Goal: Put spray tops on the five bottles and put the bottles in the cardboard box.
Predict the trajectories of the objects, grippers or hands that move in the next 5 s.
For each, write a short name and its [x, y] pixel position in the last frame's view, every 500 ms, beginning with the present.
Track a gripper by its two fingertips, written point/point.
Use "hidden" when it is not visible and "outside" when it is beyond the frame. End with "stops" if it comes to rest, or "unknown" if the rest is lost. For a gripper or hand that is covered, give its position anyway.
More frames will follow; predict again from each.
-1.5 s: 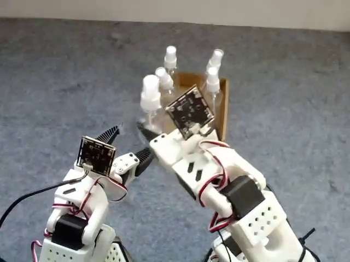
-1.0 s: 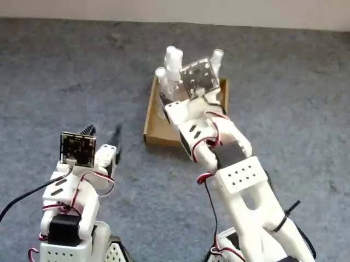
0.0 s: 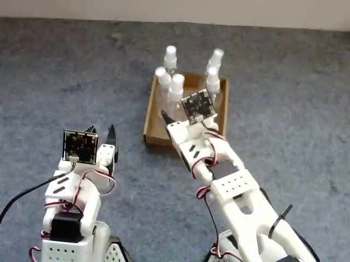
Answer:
clear spray bottle: [174, 104] [176, 108] [178, 112] [181, 115] stops
left gripper: [95, 126]/[113, 124] [95, 126]/[113, 124] [95, 126]/[113, 124] [96, 126]/[113, 125] [98, 126]/[114, 126] [98, 126]/[115, 126] [98, 124]/[114, 125] [104, 136]/[115, 136] [110, 154]/[117, 153] [113, 160]/[119, 159] [113, 160]/[119, 159]
right gripper: [162, 110]/[185, 104] [164, 114]/[186, 109] [166, 118]/[188, 113] [167, 121]/[191, 116] [168, 123]/[195, 116] [172, 123]/[199, 117] [186, 135]/[202, 131] [206, 155]/[214, 153] [220, 174]/[226, 173] [223, 185]/[229, 183] [223, 185]/[229, 183]

